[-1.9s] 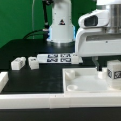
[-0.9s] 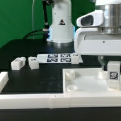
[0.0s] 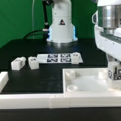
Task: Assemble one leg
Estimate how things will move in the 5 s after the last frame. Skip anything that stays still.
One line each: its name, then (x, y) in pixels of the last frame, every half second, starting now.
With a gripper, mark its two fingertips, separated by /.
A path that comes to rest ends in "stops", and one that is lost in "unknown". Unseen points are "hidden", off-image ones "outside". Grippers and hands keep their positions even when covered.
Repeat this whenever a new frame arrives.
gripper: (114, 70)/(118, 74) (111, 68)/outside (106, 70)/outside (103, 73)/outside (108, 72)/outside (109, 71)/(120, 72) (111, 71)/(119, 73) (112, 71)/(118, 74) (106, 71)/outside (104, 72)/outside (105, 73)/outside

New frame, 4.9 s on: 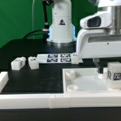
gripper: (103, 73)/outside (109, 73)/(120, 72) (110, 72)/(119, 74) (114, 71)/(119, 75) (112, 70)/outside (105, 72)/outside (103, 74)/outside (110, 74)/(120, 74) (109, 73)/(119, 75) (112, 72)/(117, 75) (112, 71)/(118, 77)

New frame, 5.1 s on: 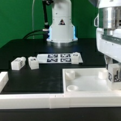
gripper: (111, 71)/(120, 77) (105, 73)/outside (103, 74)/outside (109, 74)/outside (109, 73)/(120, 75) (112, 73)/(118, 75) (113, 72)/(117, 75) (106, 71)/outside (103, 72)/outside (102, 74)/outside (108, 74)/(119, 74)

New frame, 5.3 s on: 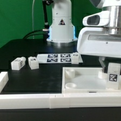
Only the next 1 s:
white table leg with tags: (113, 77) (100, 76) (98, 75)
white square tabletop: (89, 81) (83, 79) (81, 80)
gripper: (107, 73)/(118, 74) (94, 71)/(103, 75) (89, 69)/(105, 76)

